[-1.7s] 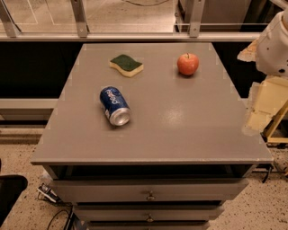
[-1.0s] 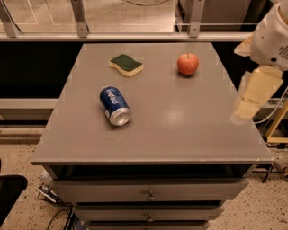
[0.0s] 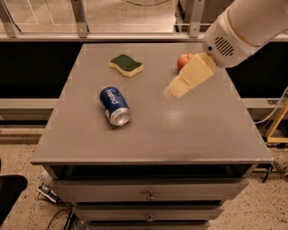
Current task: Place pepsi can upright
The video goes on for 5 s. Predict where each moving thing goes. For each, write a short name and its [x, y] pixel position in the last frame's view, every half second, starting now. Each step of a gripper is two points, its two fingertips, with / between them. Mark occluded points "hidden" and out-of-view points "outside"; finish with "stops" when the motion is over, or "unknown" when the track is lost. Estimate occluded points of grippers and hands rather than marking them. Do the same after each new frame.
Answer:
robot gripper with yellow fingers: [169, 95]/[208, 50] [154, 92]/[195, 50] [139, 85]/[182, 47] [122, 80]/[170, 47] [105, 80]/[162, 53] [96, 95]/[158, 67] [91, 105]/[153, 80] [87, 111]/[149, 88] [84, 113]/[146, 89] [81, 114]/[142, 91] [84, 115]/[136, 94]

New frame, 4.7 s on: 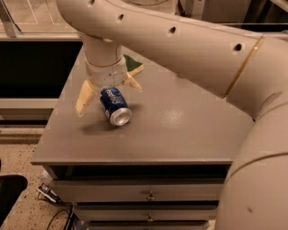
blue pepsi can: [115, 106] [113, 107] [111, 107] [111, 106] [114, 101] [121, 93] [127, 93] [120, 106] [116, 100] [112, 84] [109, 68]
robot gripper with yellow fingers: [80, 115]/[141, 91] [86, 115]/[134, 95] [93, 115]/[126, 99] [98, 113]/[123, 100] [101, 109]/[126, 95] [107, 99]/[131, 86] [112, 97]/[133, 84] [105, 110]/[126, 94] [101, 104]/[121, 87] [99, 89]/[117, 73] [96, 73]/[112, 58]

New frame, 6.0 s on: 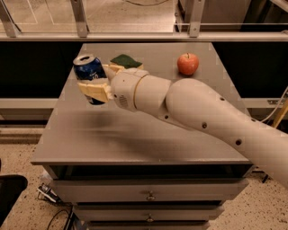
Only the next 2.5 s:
blue pepsi can: [92, 80] [93, 90] [94, 98] stops
robot gripper with yellow fingers: [80, 87]/[95, 68] [80, 96]/[95, 79] [81, 103]/[96, 87] [83, 106]/[98, 89] [83, 107]/[98, 90] [81, 108]/[97, 91]

